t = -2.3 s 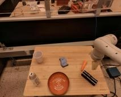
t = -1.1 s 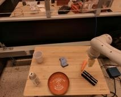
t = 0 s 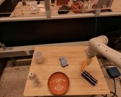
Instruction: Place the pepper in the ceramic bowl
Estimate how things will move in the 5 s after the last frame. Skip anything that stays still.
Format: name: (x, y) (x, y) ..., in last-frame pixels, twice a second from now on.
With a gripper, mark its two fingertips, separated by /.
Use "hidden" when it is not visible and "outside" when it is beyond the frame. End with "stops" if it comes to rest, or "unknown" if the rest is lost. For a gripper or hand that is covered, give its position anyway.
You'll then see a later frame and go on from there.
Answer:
robot's right gripper: (87, 65)/(84, 53) (86, 65)/(83, 54) (85, 65)/(82, 54) (84, 65)/(82, 54) (83, 66)/(81, 55) (82, 66)/(79, 56) (80, 66)/(78, 56) (80, 67)/(77, 57) (79, 67)/(76, 57) (79, 68)/(75, 58) (78, 68)/(75, 58)

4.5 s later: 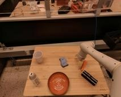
robot's right gripper: (79, 68)/(75, 58) (78, 68)/(75, 58) (78, 68)/(74, 58) (78, 68)/(74, 58) (77, 68)/(74, 58) (77, 68)/(73, 58) (77, 68)/(73, 58) (77, 68)/(73, 58) (76, 67)/(73, 59) (75, 66)/(72, 60) (73, 63)/(73, 62)

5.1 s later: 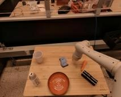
robot's right gripper: (73, 62)/(73, 62) (73, 62)/(72, 61) (73, 63)/(72, 61) (74, 63)/(73, 61) (75, 63)/(75, 61) (77, 65)/(75, 59) (79, 68)/(75, 57) (78, 67)/(75, 58) (77, 70)/(72, 58) (75, 71)/(70, 58) (75, 70)/(70, 59)

